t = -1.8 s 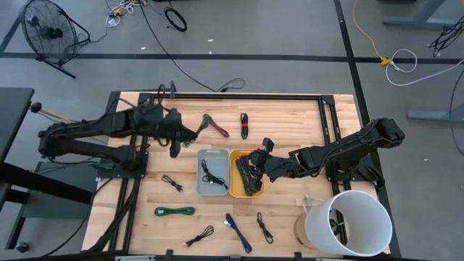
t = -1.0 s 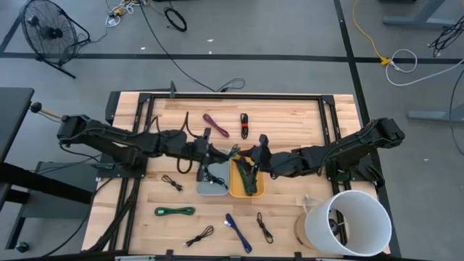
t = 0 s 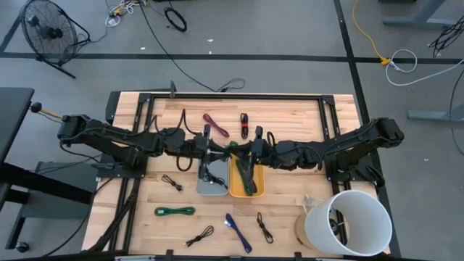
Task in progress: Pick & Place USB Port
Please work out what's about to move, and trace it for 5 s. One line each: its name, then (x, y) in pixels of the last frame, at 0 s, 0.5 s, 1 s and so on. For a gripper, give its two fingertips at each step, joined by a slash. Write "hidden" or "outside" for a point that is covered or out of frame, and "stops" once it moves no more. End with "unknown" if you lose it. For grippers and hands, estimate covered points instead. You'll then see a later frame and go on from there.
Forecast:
green coiled cable: (229, 153) (240, 162) (245, 169) (245, 173) stops
black cable with red strap: (244, 125) (244, 125) (244, 125) (244, 125) (244, 125) (244, 125) (244, 125) (244, 125) (244, 125) (245, 125) (243, 116)
robot's right gripper: (228, 147)/(228, 147) (242, 154)/(242, 154) (246, 169)/(246, 169) (247, 174)/(248, 172) (245, 165)/(251, 158) (249, 127)/(255, 123) (245, 119)/(252, 115) (242, 122)/(251, 117) (239, 126)/(249, 121) (242, 126)/(248, 124) (239, 120)/(240, 119)

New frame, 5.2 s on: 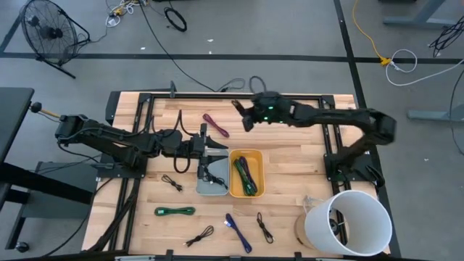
black cable with red strap: (241, 111) (254, 128) (244, 142) (233, 155) (233, 156) (233, 156) (230, 159) (216, 168) (208, 173) (212, 171) (212, 171)
robot's left gripper: (228, 148)/(228, 156) (228, 148)/(228, 156) (228, 147)/(228, 155) (228, 148)/(228, 156) (228, 152)/(228, 157) (228, 153)/(228, 155) (225, 153)/(225, 156) (212, 169)/(212, 171) (204, 170)/(205, 172) (204, 167)/(205, 173) (183, 173)/(182, 179)
robot's right gripper: (240, 113)/(241, 112) (252, 129)/(252, 127) (240, 150)/(240, 148) (230, 156)/(230, 154) (229, 156)/(229, 155) (228, 158)/(230, 150) stops

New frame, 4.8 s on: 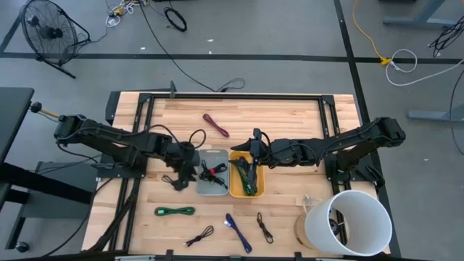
thin black cable: (172, 183) (172, 183) (172, 183) (172, 183) (172, 183) (173, 182) (182, 175) (197, 165) (207, 159) stops
robot's left gripper: (196, 174)/(195, 180) (179, 174)/(176, 180) (178, 176)/(175, 182) (177, 178)/(174, 184) (174, 180)/(172, 186) (173, 182)/(172, 184) (178, 176)/(177, 178) (204, 165)/(204, 167) (212, 156)/(212, 158) stops

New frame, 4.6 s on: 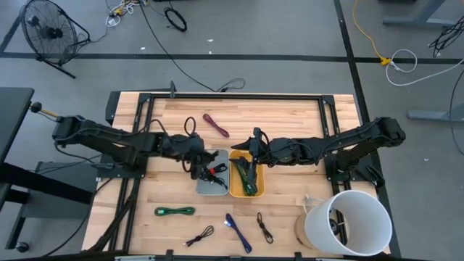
robot's left gripper: (214, 157)/(214, 159) (213, 155)/(214, 159) (213, 153)/(214, 159) (208, 129)/(211, 135) (198, 109)/(202, 113) (194, 102)/(198, 106) (211, 108)/(212, 114) (216, 120)/(215, 126) (215, 121)/(213, 126) (215, 123)/(213, 128) (215, 124)/(214, 125)

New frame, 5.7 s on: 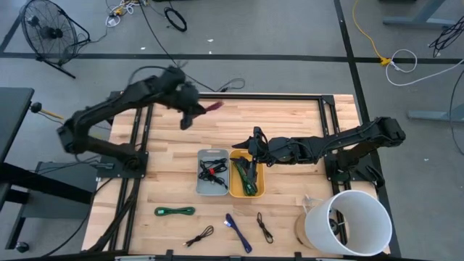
maroon coiled cable: (205, 110) (191, 123) (204, 146) (214, 151) (227, 153) (228, 153) (233, 157) (240, 162) (246, 167) (243, 172) (241, 173)
robot's left gripper: (205, 112)/(205, 113) (191, 125)/(191, 127) (204, 144)/(204, 146) (217, 153)/(217, 154) (229, 154)/(229, 155) (231, 153)/(231, 156) (230, 152)/(229, 156) (226, 152)/(226, 156) stops
robot's right gripper: (230, 159)/(232, 147) (230, 159)/(232, 147) (229, 158)/(232, 147) (228, 157)/(230, 146) (228, 157)/(230, 145) (228, 151)/(229, 150) (235, 150)/(235, 150) (248, 164)/(248, 164) (248, 174)/(248, 173) (245, 175)/(250, 168) (241, 197)/(244, 190)

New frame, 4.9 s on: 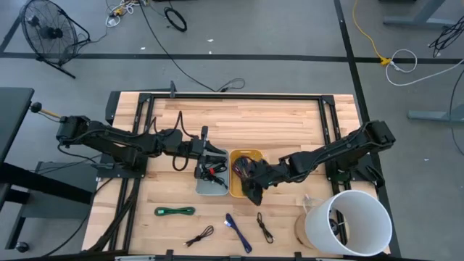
robot's right gripper: (242, 190)/(245, 183) (244, 218)/(245, 210) (255, 219)/(257, 211) (260, 222)/(262, 214) (262, 223)/(266, 215) (262, 228)/(266, 220) (260, 226)/(263, 218) (257, 231)/(260, 224) (258, 234)/(260, 226) (258, 234)/(261, 227) (261, 231)/(261, 230)

